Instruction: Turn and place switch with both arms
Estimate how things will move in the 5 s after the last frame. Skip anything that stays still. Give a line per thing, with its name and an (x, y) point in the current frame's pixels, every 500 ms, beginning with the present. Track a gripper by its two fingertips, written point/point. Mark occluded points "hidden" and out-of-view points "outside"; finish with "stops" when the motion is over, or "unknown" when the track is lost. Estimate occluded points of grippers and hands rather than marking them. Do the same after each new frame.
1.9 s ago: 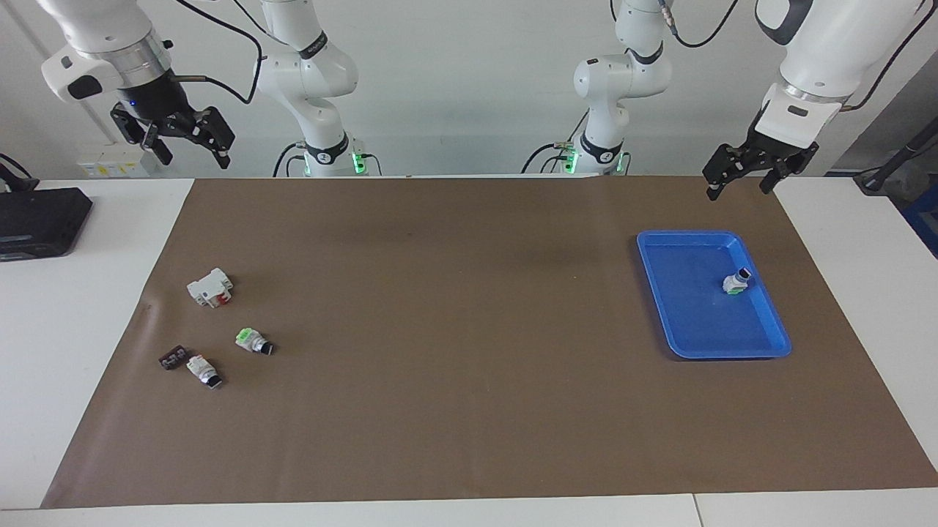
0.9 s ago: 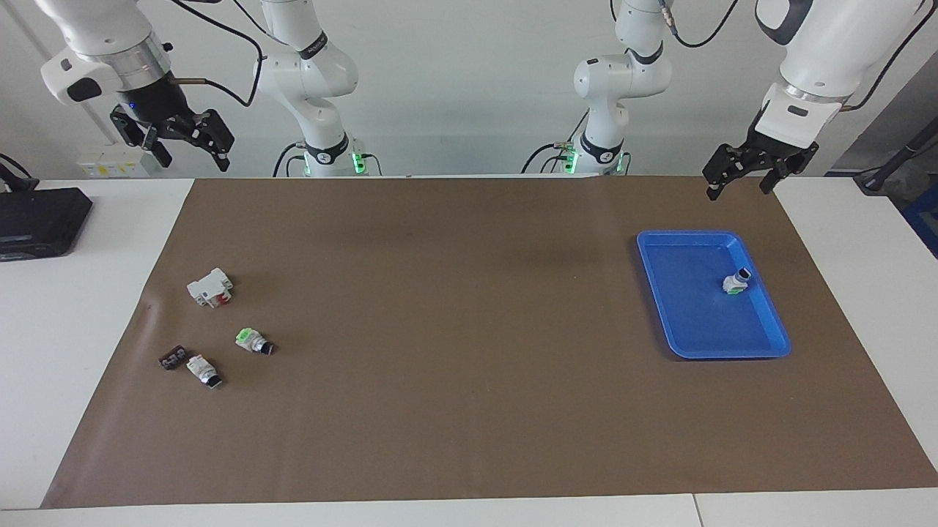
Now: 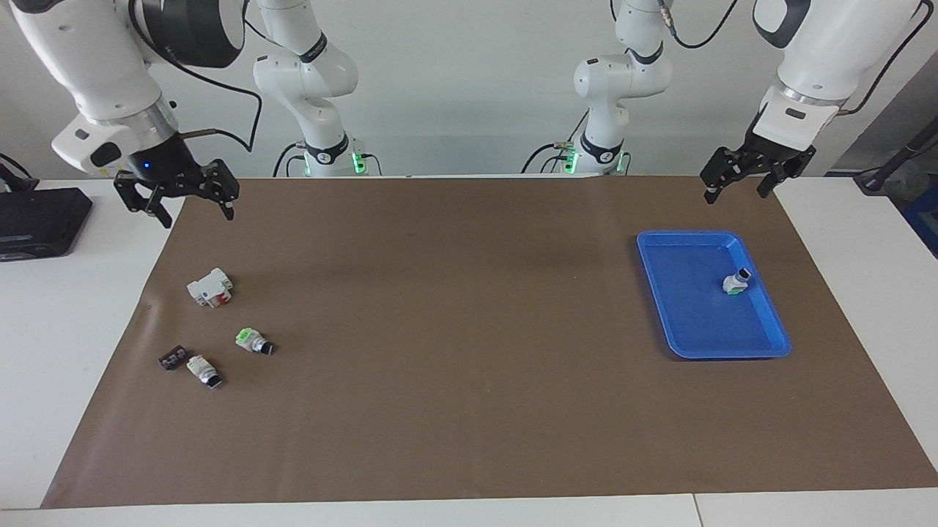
green-backed rotary switch: (255, 341) (255, 341) (255, 341) (255, 341) (255, 341) (255, 341) (255, 342) (294, 320) (411, 278) (491, 253) (529, 237)
robot's left gripper: (711, 199)/(760, 194) (709, 203)/(757, 198) (711, 206)/(760, 202) (720, 207)/(768, 202) (724, 208)/(772, 202) (725, 209)/(772, 203) (723, 207)/(769, 201) (710, 206)/(752, 203) (693, 203)/(726, 203) (663, 210)/(683, 214) (622, 227)/(632, 230)
robot's right gripper: (171, 222)/(228, 215) (197, 324)/(246, 301) (227, 360)/(261, 328) (234, 361)/(265, 329) (236, 359)/(264, 329) (238, 355)/(258, 334) (242, 352)/(255, 338) (277, 331)/(287, 315) (407, 294)/(410, 277) (485, 271)/(487, 256) (515, 255)/(517, 241)

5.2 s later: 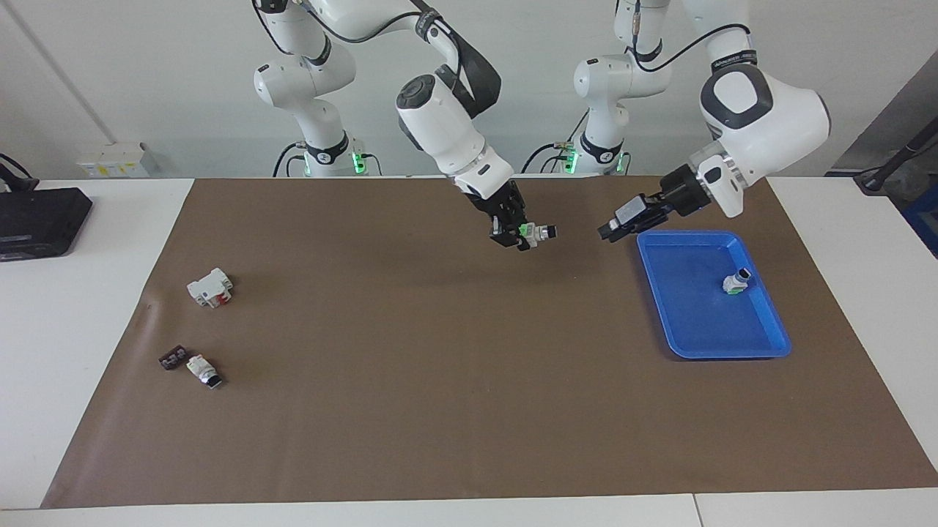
robot's left gripper: (599, 235)/(608, 238) (570, 236)/(577, 238) (579, 226)/(584, 228) (569, 223)/(575, 226) (555, 222)/(560, 224) (557, 222)/(559, 223) (557, 224)/(562, 226) stops

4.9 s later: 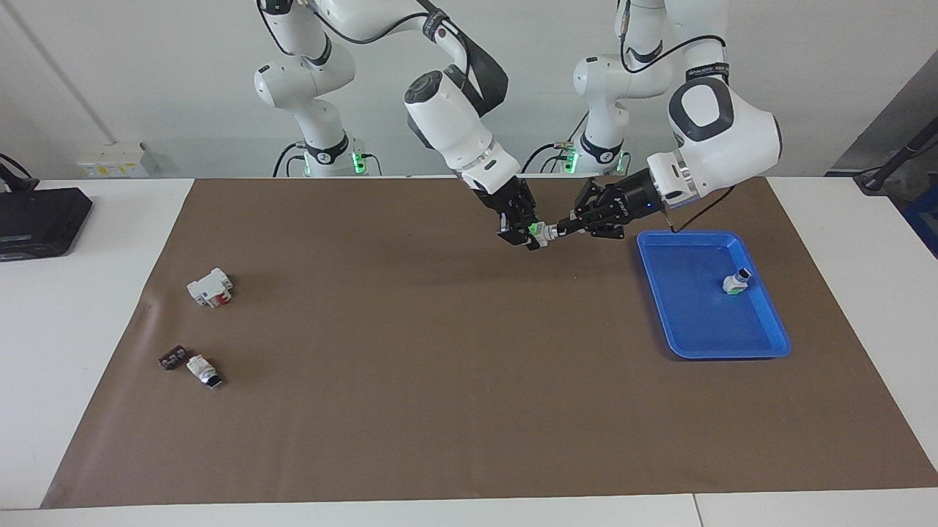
green-backed rotary switch: (545, 230) (545, 230) (550, 227) (560, 218) (563, 217) (596, 226) (665, 237) (706, 249) (711, 276) (700, 288) (695, 287)
robot's left gripper: (561, 227)/(563, 231) (562, 227)/(564, 231) (565, 222)/(567, 227) (576, 212)/(578, 217) (578, 205)/(580, 210) (606, 214)/(609, 219) (679, 226)/(683, 230) (721, 232)/(726, 234) (720, 269)/(725, 270) (705, 279)/(710, 280) (701, 278)/(710, 279)
robot's right gripper: (536, 249)/(539, 234) (537, 249)/(540, 235) (540, 245)/(543, 231) (550, 236)/(553, 222) (534, 250)/(542, 219) (436, 281)/(461, 245) (296, 309)/(343, 279) (216, 261)/(273, 253) (200, 218)/(251, 220) (192, 210)/(244, 213) (186, 202)/(239, 206)

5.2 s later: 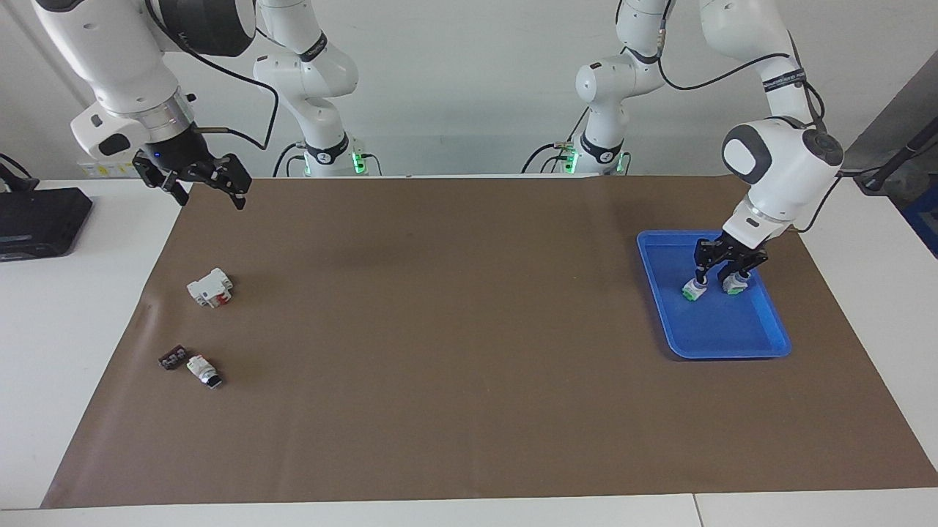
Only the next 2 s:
robot's left gripper: (699, 277)/(718, 280) (723, 264)/(745, 266) (728, 226)/(753, 227) (688, 205)/(718, 207) (702, 194)/(754, 195)

